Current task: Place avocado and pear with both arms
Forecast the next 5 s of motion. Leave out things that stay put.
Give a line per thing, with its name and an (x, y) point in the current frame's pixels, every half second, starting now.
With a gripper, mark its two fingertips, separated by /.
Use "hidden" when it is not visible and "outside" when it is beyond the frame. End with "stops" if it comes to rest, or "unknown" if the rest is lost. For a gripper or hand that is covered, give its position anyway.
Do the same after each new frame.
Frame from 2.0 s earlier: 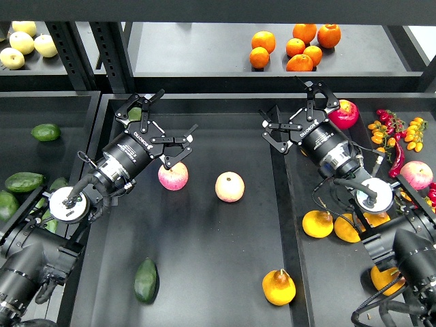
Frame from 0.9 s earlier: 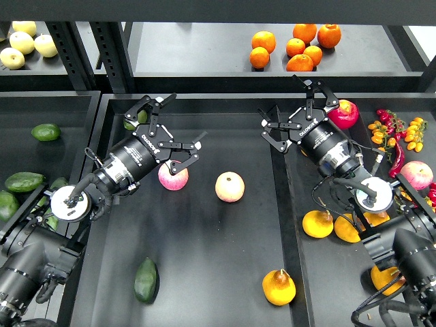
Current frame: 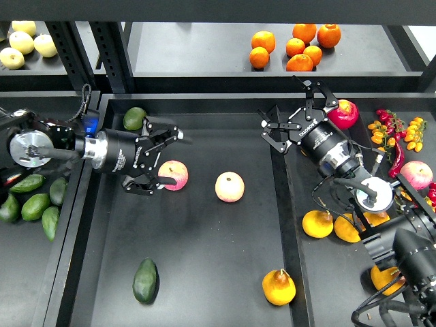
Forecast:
dark green avocado: (145, 281) (145, 281) (145, 281) (145, 281) (145, 281) (145, 281) (145, 281) (145, 281) (144, 283) (133, 280) (139, 261)
left gripper: (189, 140)/(177, 181) (184, 173)/(156, 205) (155, 229)/(119, 240) (160, 247)/(123, 257) (164, 265)/(127, 275) (165, 272)/(127, 281) (165, 279)/(128, 287) (164, 282)/(127, 290) (158, 282)/(127, 289) (148, 275)/(123, 280) (153, 257)/(129, 262)
right gripper: (294, 76)/(258, 110) (294, 76)/(258, 110) (294, 79)/(258, 112) (294, 83)/(259, 116) (294, 86)/(259, 119) (294, 87)/(259, 120) (294, 87)/(259, 120) (293, 87)/(258, 121) stops

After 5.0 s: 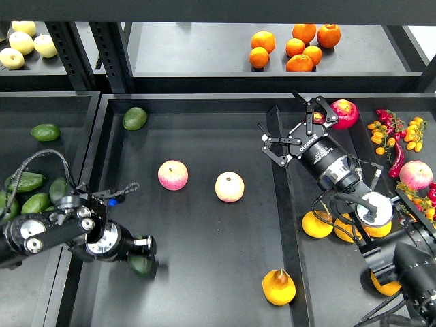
dark green avocado: (139, 261) (51, 207) (17, 205) (5, 222) (0, 244) (2, 254) (4, 255) (6, 259) stops
left gripper: (153, 256)/(129, 262) (66, 194)/(46, 207) (29, 185)/(12, 202) (14, 200)/(0, 214) outside (8, 242)/(0, 255) (10, 244)/(0, 257) (11, 244)/(0, 260) (26, 223)/(6, 238) (66, 158)/(58, 193) (128, 126)/(136, 164)

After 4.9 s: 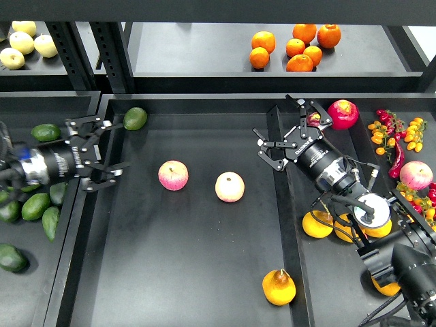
left gripper: (123, 125)/(129, 164) (171, 127)/(188, 165) (178, 133)/(204, 170) (177, 139)/(204, 176) (177, 142)/(203, 180) (175, 145)/(202, 182) (175, 146)/(202, 183) (174, 146)/(202, 184) stops
right gripper: (286, 95)/(253, 129) (287, 95)/(253, 129) (288, 95)/(255, 128) (255, 104)/(234, 147) (255, 116)/(243, 164) (279, 155)/(279, 202) (302, 210)/(314, 253) (305, 238)/(321, 280) (291, 253)/(307, 293) (283, 259)/(299, 298) (279, 262)/(294, 298)

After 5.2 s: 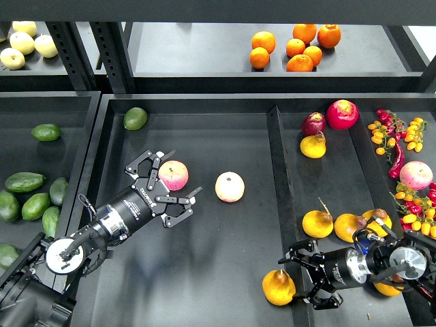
yellow pear: (279, 287) (279, 287) (276, 283) (271, 275) (265, 255) (284, 227) (304, 235) (344, 259) (338, 270) stops
right gripper: (278, 262)/(293, 297) (276, 264)/(289, 296) (274, 265)/(284, 290) (273, 264)/(277, 279) (271, 246)/(273, 260) (294, 219)/(294, 232) (313, 226)/(313, 239) (351, 249)/(351, 263) (345, 258)/(344, 275) (346, 255)/(345, 279) (349, 248)/(350, 281)

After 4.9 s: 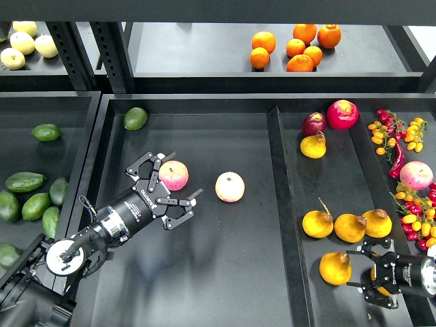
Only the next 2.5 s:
right gripper: (346, 252)/(346, 283) (364, 230)/(365, 270) (364, 172)/(352, 211) (305, 129)/(289, 166) (285, 124)/(264, 159) (275, 123)/(249, 155)

